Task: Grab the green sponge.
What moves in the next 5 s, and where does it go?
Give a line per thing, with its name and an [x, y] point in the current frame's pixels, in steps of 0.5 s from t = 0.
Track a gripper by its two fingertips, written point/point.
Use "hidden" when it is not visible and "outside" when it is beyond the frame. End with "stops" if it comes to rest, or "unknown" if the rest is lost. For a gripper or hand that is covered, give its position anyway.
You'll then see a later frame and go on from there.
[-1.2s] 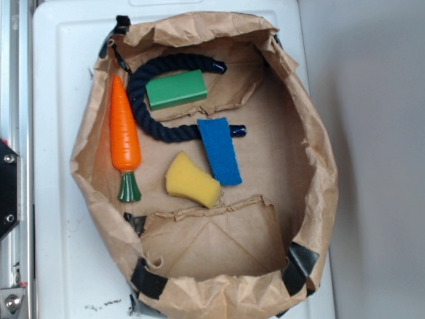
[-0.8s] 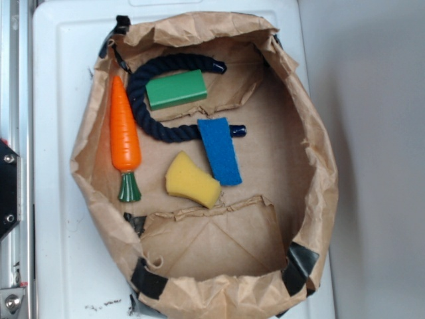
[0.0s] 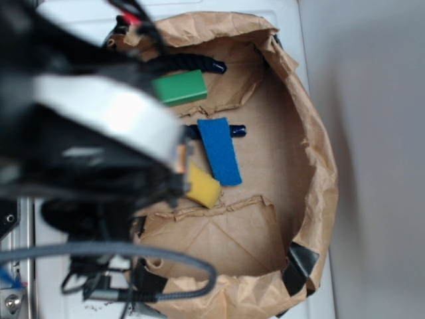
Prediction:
blue sponge: [220, 151] [220, 151] [220, 151] [220, 151] [220, 151] [220, 151] [233, 146] stops
black robot gripper: [120, 93]/[106, 193] [178, 85]/[165, 177] [189, 80]/[177, 165] [197, 76]/[185, 155] [185, 106]/[173, 179] [179, 142]/[167, 211] [199, 156]/[184, 218] [203, 165]/[189, 211] [197, 170]/[184, 201] [188, 171]/[176, 200] [182, 171]/[170, 200]

